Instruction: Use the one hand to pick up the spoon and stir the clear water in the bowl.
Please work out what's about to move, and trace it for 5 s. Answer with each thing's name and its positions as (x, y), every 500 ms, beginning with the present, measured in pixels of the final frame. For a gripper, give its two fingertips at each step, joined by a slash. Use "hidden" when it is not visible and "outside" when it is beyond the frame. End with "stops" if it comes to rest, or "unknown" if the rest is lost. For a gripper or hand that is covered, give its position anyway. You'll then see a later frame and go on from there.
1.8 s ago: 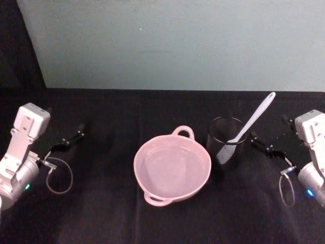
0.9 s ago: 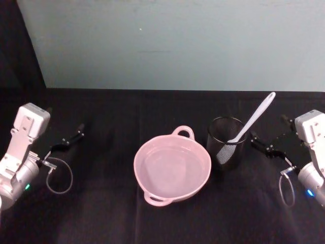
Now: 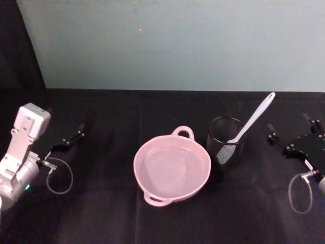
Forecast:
white silicone spatula: (244, 130) (244, 130) (244, 130) (244, 130) (245, 129) (239, 116) (235, 103) (238, 93) (239, 91) (213, 112) (181, 138)
robot's right gripper: (270, 130)/(303, 118) (256, 108)/(283, 106) (257, 94)/(278, 98) (258, 95)/(269, 97) (263, 92)/(266, 93) (244, 75)/(246, 74) (236, 61)/(238, 59) (240, 46)/(242, 43) (240, 47)/(242, 45) (209, 59)/(212, 57) (168, 101)/(170, 98)

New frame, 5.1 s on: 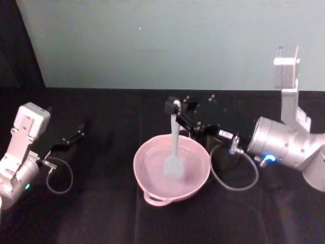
white silicone spatula: (175, 143) (166, 149) (167, 131) (188, 134) (169, 139) (169, 137) (179, 138) (162, 143) (174, 131) (176, 137) (169, 144)
robot's right gripper: (167, 110)/(168, 107) (158, 115)/(159, 112) (160, 97)/(162, 95) (182, 101)/(184, 99) (151, 120)/(152, 117) (162, 98)/(164, 96) (177, 104)/(179, 102) (144, 115)/(146, 112) (170, 92)/(173, 90) (184, 99)/(186, 97) (143, 113)/(145, 111)

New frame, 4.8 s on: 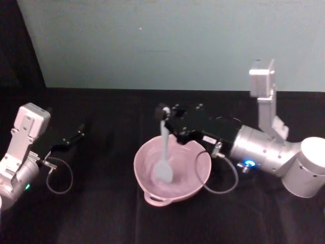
white silicone spatula: (165, 149) (177, 137) (189, 125) (178, 134) (154, 144) (180, 129) (170, 142) (158, 140) (180, 127) (175, 139) (158, 145)
robot's right gripper: (156, 114)/(158, 111) (148, 103)/(150, 100) (184, 89)/(187, 87) (162, 114)/(165, 111) (144, 110)/(146, 107) (176, 93)/(179, 90) (164, 111)/(166, 109) (143, 110)/(145, 108) (176, 91)/(178, 89) (174, 102)/(176, 100) (136, 121)/(138, 118)

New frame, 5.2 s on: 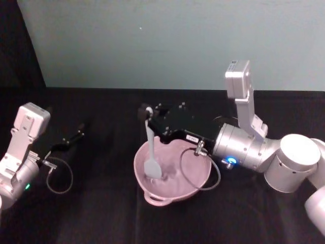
white silicone spatula: (151, 146) (181, 126) (176, 146) (157, 142) (182, 129) (175, 141) (166, 133) (202, 98) (240, 87) (237, 106) (235, 125)
robot's right gripper: (140, 114)/(142, 111) (175, 91)/(177, 89) (165, 114)/(167, 112) (147, 109)/(149, 106) (175, 95)/(177, 93) (164, 109)/(166, 107) (155, 99)/(157, 96) (211, 51)/(213, 49) (246, 45)/(249, 43) (246, 63)/(248, 62) (245, 87)/(247, 86)

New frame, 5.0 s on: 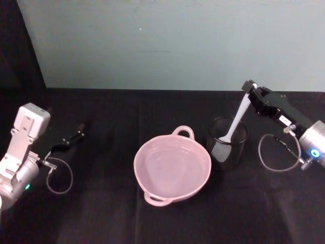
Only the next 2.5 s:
white silicone spatula: (235, 125) (237, 127) (240, 129) (242, 131) stops
robot's right gripper: (245, 87)/(247, 86) (251, 91)/(253, 91) (256, 92)/(261, 92) (257, 101)/(269, 100) (270, 131)/(291, 126) (271, 134)/(297, 120)

